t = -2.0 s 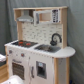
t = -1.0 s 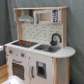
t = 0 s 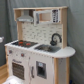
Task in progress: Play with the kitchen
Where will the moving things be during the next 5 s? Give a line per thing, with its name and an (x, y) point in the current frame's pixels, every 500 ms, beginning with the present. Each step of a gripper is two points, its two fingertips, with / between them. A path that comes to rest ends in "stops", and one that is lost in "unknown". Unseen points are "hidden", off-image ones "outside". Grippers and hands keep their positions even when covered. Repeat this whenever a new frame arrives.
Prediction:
gripper: outside/(3, 37) outside/(4, 34) (1, 27)/(6, 29) (2, 22)/(6, 24) (4, 20)/(7, 22) (5, 17)/(8, 21) (7, 16)/(9, 21) (9, 16)/(11, 22) (13, 16)/(15, 23) (16, 15)/(18, 24) (19, 14)/(20, 24)

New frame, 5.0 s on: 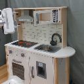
gripper: (19, 14)/(20, 24) (22, 14)/(23, 24) (25, 14)/(26, 24) (28, 14)/(30, 25) (30, 14)/(32, 24) (31, 16)/(32, 21) (35, 20)/(35, 20) (40, 20)/(40, 20) (43, 20)/(43, 20) (42, 19)/(42, 19) (40, 18)/(40, 18)

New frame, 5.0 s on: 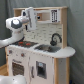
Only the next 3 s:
white toy microwave door: (46, 17) (46, 16) (46, 16) (47, 16) (48, 15) stops
gripper: (40, 18)/(40, 18) (38, 18)/(38, 18) (37, 17)/(37, 17) (36, 17)/(36, 17) (37, 17)/(37, 17) (36, 16)/(36, 16) (35, 12)/(36, 20)

